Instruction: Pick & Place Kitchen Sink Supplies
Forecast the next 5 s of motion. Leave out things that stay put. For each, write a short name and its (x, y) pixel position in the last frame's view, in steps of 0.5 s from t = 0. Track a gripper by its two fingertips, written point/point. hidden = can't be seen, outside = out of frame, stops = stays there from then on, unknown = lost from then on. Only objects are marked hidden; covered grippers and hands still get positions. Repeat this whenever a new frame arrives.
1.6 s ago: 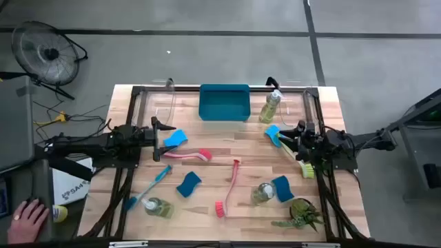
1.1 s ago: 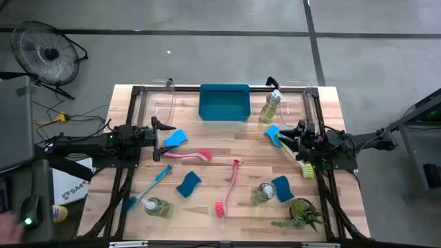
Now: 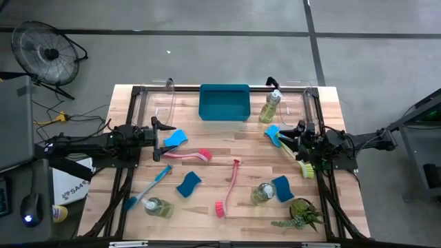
robot's right gripper: (279, 138)/(279, 132) (279, 138)/(279, 132) (279, 138)/(279, 132) (279, 138)/(279, 132) (279, 138)/(279, 132) (279, 137)/(279, 132) (282, 128)/(284, 122) (287, 117)/(291, 112) (280, 118)/(286, 114) (279, 115)/(285, 111) (273, 115)/(284, 109)

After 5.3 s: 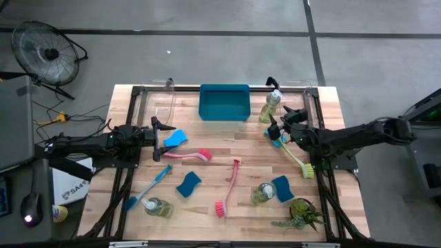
clear bottle of yellow-green soap: (270, 107) (270, 107) (270, 107) (270, 107) (270, 107) (269, 107) (265, 93) (281, 73) (295, 77) (305, 82) (301, 85)
robot's right gripper: (268, 114)/(281, 107) (263, 109)/(277, 103) (261, 101)/(275, 96) (264, 97)/(276, 94) (264, 97)/(275, 94) (262, 98)/(274, 94) (259, 83)/(272, 78) (278, 61)/(294, 61) (302, 65)/(317, 68) (304, 67)/(317, 70) (298, 73)/(311, 77)

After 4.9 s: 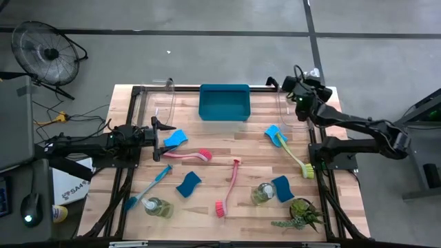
clear bottle of yellow-green soap: (303, 86) (293, 81) (292, 83) (290, 84) (289, 85) stops
robot's right gripper: (301, 73)/(314, 77) (293, 69)/(305, 72) (291, 70)/(303, 74) (290, 72)/(302, 76) (287, 72)/(299, 76) (285, 72)/(298, 75) (284, 74)/(298, 75) (280, 76)/(295, 77) (285, 80)/(302, 80) (280, 88)/(298, 88) (278, 112)/(293, 104)

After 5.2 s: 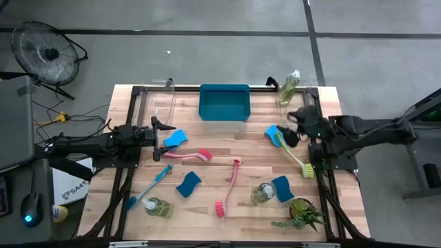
clear bottle of yellow-green soap: (263, 194) (263, 194) (263, 194) (263, 194) (263, 194) (263, 194) (263, 194) (262, 185) (261, 170) (265, 139) (287, 114)
robot's right gripper: (276, 127)/(287, 115) (278, 161)/(281, 144) (277, 194)/(275, 175) (268, 205)/(264, 184) (255, 206)/(254, 184) (254, 201)/(255, 183) (254, 199)/(255, 185) (252, 192)/(254, 178) (252, 171)/(257, 158) (259, 133)/(268, 123) (283, 103)/(297, 98)

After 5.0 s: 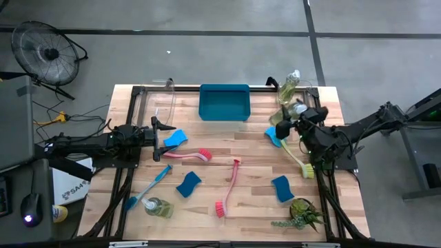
clear bottle of yellow-green soap: (287, 114) (298, 100) (304, 93) (301, 93) (294, 100) (294, 106) (298, 106) (302, 104) (305, 101) (302, 99) (301, 99)
robot's right gripper: (283, 103)/(297, 98) (294, 88)/(308, 86) (304, 78)/(318, 79) (304, 74)/(318, 77) (287, 87)/(299, 86) (295, 90)/(307, 92) (303, 90)/(315, 92) (308, 88)/(319, 92) (310, 85)/(322, 89) (309, 82)/(320, 86) (307, 83)/(319, 87)

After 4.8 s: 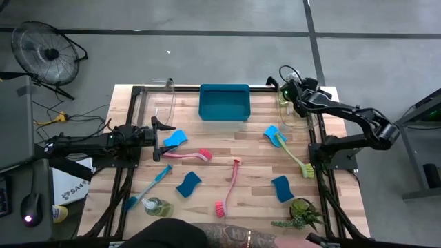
robot's right gripper: (307, 83)/(319, 87) (306, 82)/(320, 87) (307, 81)/(322, 85) (310, 79)/(326, 83) (310, 79)/(325, 82) (306, 84)/(323, 83) (285, 124)/(292, 113) (275, 134)/(278, 119) stops

